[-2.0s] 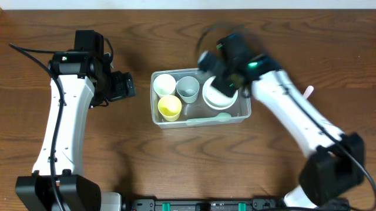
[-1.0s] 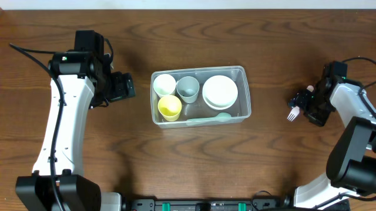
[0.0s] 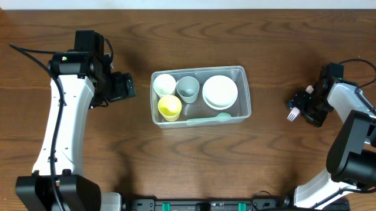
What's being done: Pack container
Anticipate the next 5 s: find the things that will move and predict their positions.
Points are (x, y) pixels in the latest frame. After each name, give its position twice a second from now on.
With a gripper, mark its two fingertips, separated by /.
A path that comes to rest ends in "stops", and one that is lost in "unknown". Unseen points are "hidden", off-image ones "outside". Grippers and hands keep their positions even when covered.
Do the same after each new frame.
pale pink plastic fork: (300, 104) (303, 105) (304, 106) (305, 106) (283, 104) (229, 101) (199, 103) (203, 110) (206, 117) stops
robot's left gripper: (103, 100)/(131, 93) (103, 100)/(131, 93) (103, 100)/(131, 93) (103, 100)/(131, 93) (103, 101)/(131, 93) (103, 101)/(131, 93) (103, 101)/(131, 93) (103, 101)/(132, 93) (125, 85)/(156, 87) (124, 87)/(154, 91) (106, 113)/(141, 117)
robot's right gripper: (290, 108)/(307, 121) (293, 110)/(307, 120) (297, 114)/(305, 119) (299, 114)/(303, 117) (294, 102)/(298, 105) (229, 85)/(232, 81) (212, 112)/(213, 106) (211, 104)/(216, 89) (248, 58)/(279, 50) (258, 60)/(290, 58) (272, 95)/(307, 98)

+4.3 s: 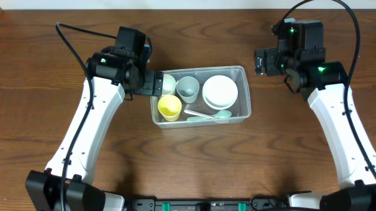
robot's left gripper: (127, 82)/(157, 86) (115, 90)/(149, 94) (100, 142)/(135, 144) (100, 143)/(133, 143) (100, 143)/(133, 143) (100, 143)/(133, 143) (100, 143)/(133, 143) (100, 143)/(133, 143) (100, 143)/(133, 143) (85, 150)/(119, 143) (82, 135)/(118, 131)
robot's right gripper: (255, 56)/(287, 52) (273, 71)/(308, 73) (274, 123)/(307, 126) (272, 125)/(304, 130) (275, 130)/(307, 135) (279, 119)/(314, 116) (273, 117)/(306, 114) stops

